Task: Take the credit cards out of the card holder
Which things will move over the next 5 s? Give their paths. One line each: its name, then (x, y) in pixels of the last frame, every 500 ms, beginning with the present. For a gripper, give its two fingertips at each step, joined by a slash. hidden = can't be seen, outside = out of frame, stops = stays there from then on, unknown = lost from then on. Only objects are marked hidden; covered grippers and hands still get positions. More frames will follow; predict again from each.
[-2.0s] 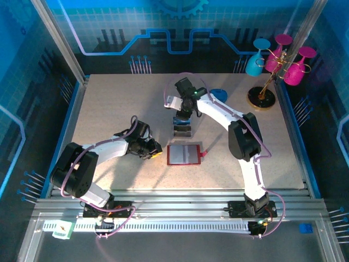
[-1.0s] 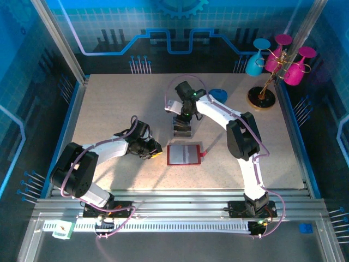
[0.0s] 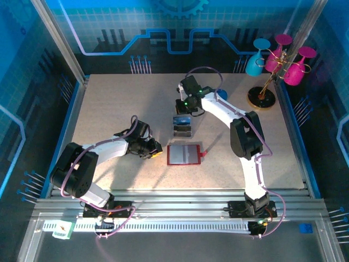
robot's left gripper: (159, 153)/(161, 152) (159, 153)/(161, 152) (161, 154)/(163, 153) (167, 159)/(169, 158) (169, 159)/(169, 158) (169, 159)/(169, 159) (169, 159)/(169, 158) (174, 152)/(177, 150) stops
robot's right gripper: (178, 111)/(178, 111) (179, 116)/(179, 116) (180, 119)/(182, 119) (181, 146)/(184, 146) (173, 153)/(176, 154) (175, 156)/(179, 157) (178, 155)/(182, 157) stops

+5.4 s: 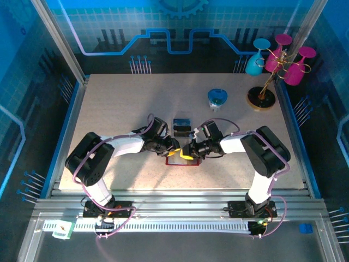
robot's left gripper: (175, 152)/(179, 149) (183, 147)/(188, 144) (192, 150)/(199, 146) (193, 151)/(201, 147) (181, 147)/(189, 143) (169, 153)/(174, 150) (171, 154)/(172, 153) stops
robot's right gripper: (181, 155)/(182, 156) (194, 138)/(196, 138) (201, 138)/(203, 139) (201, 140)/(203, 141) (196, 143)/(198, 144) (180, 153)/(183, 154) (178, 155)/(181, 156) (179, 155)/(182, 157) (180, 155)/(183, 156) (180, 152)/(184, 154) (182, 149)/(185, 150)

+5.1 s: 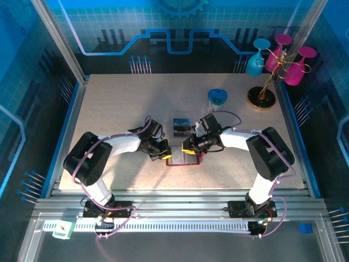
pink credit card: (178, 155) (178, 155) (179, 155) (182, 153) (187, 147) (192, 141) (193, 130) (187, 118) (183, 115) (183, 115) (181, 112)
robot's left gripper: (170, 156)/(171, 156) (171, 156)/(171, 156) (172, 156)/(172, 156) (172, 156)/(172, 156) (171, 156)/(172, 155) (170, 152)/(173, 151) (165, 147)/(169, 145) (154, 145)/(158, 142) (153, 144)/(157, 141) (152, 147)/(156, 144) (152, 147)/(156, 144)
robot's right gripper: (182, 150)/(185, 151) (182, 153)/(184, 155) (182, 154)/(184, 155) (185, 153)/(185, 153) (191, 150)/(191, 150) (195, 142)/(195, 142) (196, 128)/(196, 128) (188, 114)/(188, 114) (184, 113)/(184, 113) (183, 113)/(183, 113) (181, 110)/(181, 110)

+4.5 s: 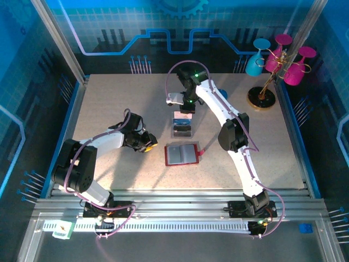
robot's right gripper: (183, 113)/(183, 113) (181, 110)/(181, 110) (179, 111)/(179, 110) (180, 116)/(180, 116) (182, 117)/(182, 117) (184, 114)/(184, 114) (184, 112)/(185, 105) (182, 109)/(185, 101) (182, 110)/(184, 103) stops

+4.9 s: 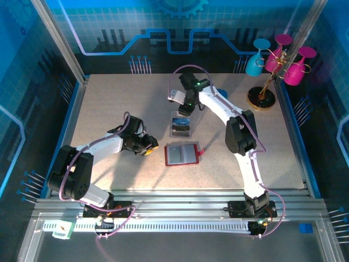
robot's left gripper: (153, 150)/(157, 147) (156, 150)/(161, 147) (162, 151)/(168, 149) (162, 147)/(167, 144) (166, 149)/(169, 147) (167, 153)/(168, 152) (167, 154)/(167, 154) (167, 155)/(167, 155) (167, 156)/(167, 156) (167, 155)/(168, 155) (169, 151)/(172, 150)
robot's right gripper: (182, 113)/(185, 105) (182, 114)/(186, 106) (175, 133)/(181, 126) (176, 140)/(182, 137) (175, 150)/(178, 150) (175, 151)/(178, 153) (174, 153)/(178, 155) (175, 153)/(180, 155) (177, 153)/(181, 155) stops

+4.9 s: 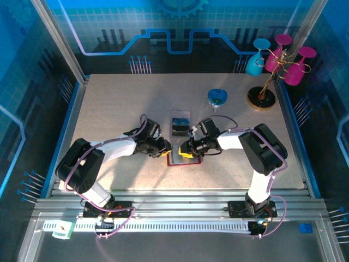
robot's left gripper: (168, 152)/(171, 150) (171, 153)/(175, 151) (176, 153)/(178, 151) (176, 155)/(176, 155) (171, 153)/(171, 153) (177, 147)/(182, 145) (183, 151)/(191, 148) (185, 154)/(193, 151) (184, 153)/(193, 150) (174, 150)/(183, 146) (165, 152)/(172, 148)
robot's right gripper: (180, 153)/(183, 155) (180, 153)/(183, 155) (180, 152)/(183, 154) (183, 147)/(185, 149) (187, 145)/(190, 147) (191, 143)/(193, 145) (196, 141)/(199, 143) (198, 144)/(201, 146) (198, 143)/(201, 146) (190, 142)/(193, 144) (180, 145)/(183, 147)

